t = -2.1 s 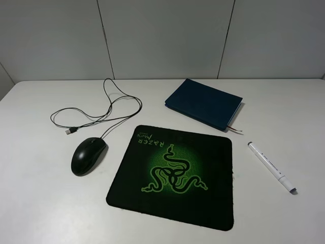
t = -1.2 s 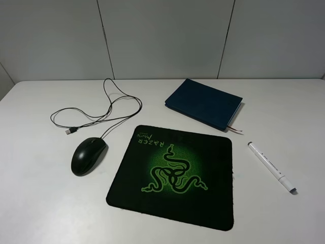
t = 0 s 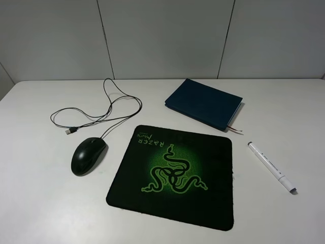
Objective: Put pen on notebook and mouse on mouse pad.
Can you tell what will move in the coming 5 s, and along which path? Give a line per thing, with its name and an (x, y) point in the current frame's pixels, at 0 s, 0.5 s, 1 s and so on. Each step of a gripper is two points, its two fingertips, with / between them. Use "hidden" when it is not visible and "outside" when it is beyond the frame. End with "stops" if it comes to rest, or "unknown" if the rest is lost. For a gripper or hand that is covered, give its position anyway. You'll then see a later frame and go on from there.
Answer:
black wired mouse: (88, 156) (88, 156) (88, 156) (88, 156) (88, 156) (88, 156) (88, 156) (89, 156) (89, 155) (81, 150) (82, 149)
left gripper: outside outside outside (33, 147)/(75, 155) (51, 152)/(89, 160) (64, 153)/(100, 163) (72, 152)/(106, 162) (75, 151)/(104, 160) (77, 150)/(102, 158) (70, 144)/(95, 152) (71, 143)/(98, 151)

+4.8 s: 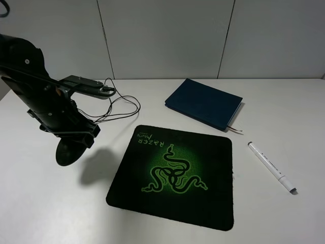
black wired mouse: (74, 145) (91, 153) (116, 158) (152, 158) (172, 164) (173, 167) (173, 167) (175, 174) stops
left gripper: (63, 139)/(89, 148) (79, 147)/(107, 155) (104, 152)/(133, 161) (141, 154)/(168, 163) (161, 159)/(185, 169) (162, 161)/(185, 172) (161, 161)/(186, 172) (151, 158)/(192, 173) (137, 151)/(182, 167) (118, 141)/(167, 163) (80, 118)/(132, 146)

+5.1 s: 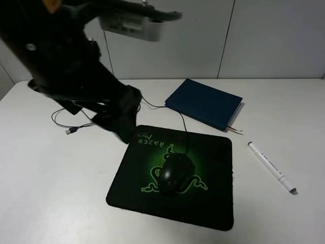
left gripper: (74, 114)/(127, 143) (0, 168)/(5, 187) outside outside outside outside outside outside outside outside outside

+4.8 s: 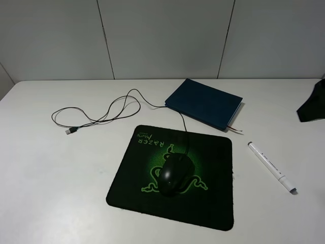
white marker pen: (272, 168) (272, 168) (272, 168) (272, 168) (272, 168) (272, 168) (272, 168) (272, 165) (271, 160) (271, 146) (261, 119)
right gripper: (300, 119)/(324, 112) (282, 133)/(312, 124) (264, 146)/(299, 136) (255, 159)/(291, 147) (252, 170)/(286, 159) (250, 175)/(283, 164) (255, 174)/(278, 165) (260, 169)/(273, 163) (263, 162)/(273, 157) (265, 148)/(273, 144) (256, 122)/(264, 118)

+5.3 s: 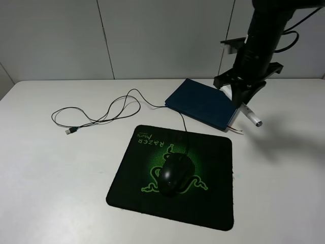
white marker pen: (240, 105) (215, 99) (204, 99) (204, 101) stops
right gripper: (236, 108)/(244, 105) (212, 102)/(219, 99) (201, 102)/(208, 98) (200, 103)/(207, 99) (199, 102)/(211, 97) (192, 105)/(217, 95) (194, 85)/(222, 74) (204, 73)/(236, 62) (239, 85)/(279, 73) (280, 96)/(324, 81) outside

